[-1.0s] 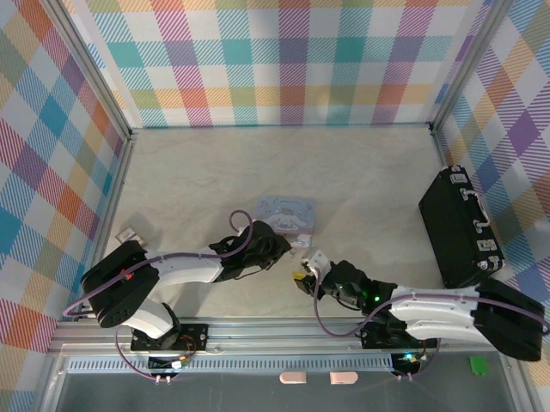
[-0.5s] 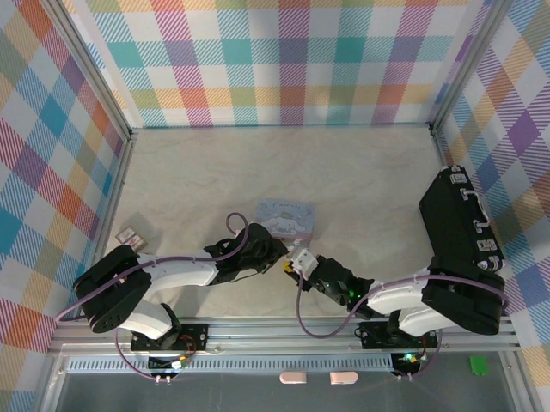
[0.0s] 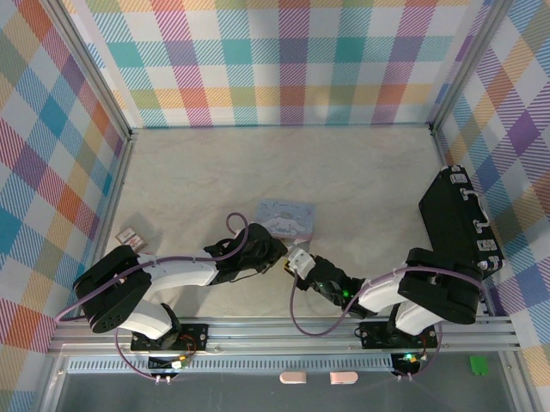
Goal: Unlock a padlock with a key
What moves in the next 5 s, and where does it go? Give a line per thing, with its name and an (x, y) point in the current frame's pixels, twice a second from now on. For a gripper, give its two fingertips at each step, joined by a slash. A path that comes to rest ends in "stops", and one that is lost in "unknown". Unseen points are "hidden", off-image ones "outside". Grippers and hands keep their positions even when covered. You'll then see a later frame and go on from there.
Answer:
light blue tin box: (285, 223) (285, 221) (285, 218) (284, 215) (288, 211) (290, 207) (292, 206) stops
small silver key: (286, 257) hidden hidden hidden hidden hidden hidden hidden hidden (299, 251) hidden
robot's left gripper: (284, 246)/(286, 245) (283, 247)/(285, 245) (284, 246)/(285, 245) (281, 240)/(283, 239) (284, 240)/(286, 239) (270, 235)/(282, 230) (253, 205)/(273, 202) (257, 205)/(277, 204) (260, 204)/(279, 201) (261, 204)/(279, 201) (256, 208)/(274, 203)
robot's right gripper: (288, 258)/(292, 252) (287, 254)/(291, 250) (288, 253)/(291, 251) (287, 249)/(288, 249) (288, 249)/(288, 249) (298, 245)/(299, 245) (300, 243)/(308, 244) (303, 236)/(313, 238) (295, 235)/(306, 236) (296, 234)/(300, 234) (298, 233)/(300, 234)

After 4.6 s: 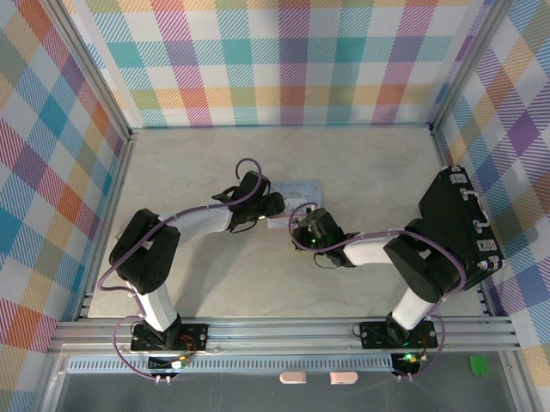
small silver key: (299, 251) hidden hidden hidden hidden hidden (340, 256) stops
robot's left gripper: (260, 205)/(279, 201) (257, 209)/(275, 204) (263, 213)/(281, 207) (264, 214)/(282, 208) (250, 209)/(273, 206) (190, 223)/(219, 220) (171, 227)/(203, 223) (161, 225)/(195, 219) (157, 200)/(191, 193) (169, 202)/(200, 201) (167, 201)/(196, 197)
robot's right gripper: (296, 233)/(299, 234) (298, 232)/(301, 233) (305, 227)/(307, 228) (316, 216)/(318, 218) (332, 215)/(335, 216) (341, 232)/(345, 232) (340, 245)/(343, 245) (338, 231)/(354, 230) (353, 199)/(387, 194) (371, 203)/(402, 202) (366, 196)/(396, 194)

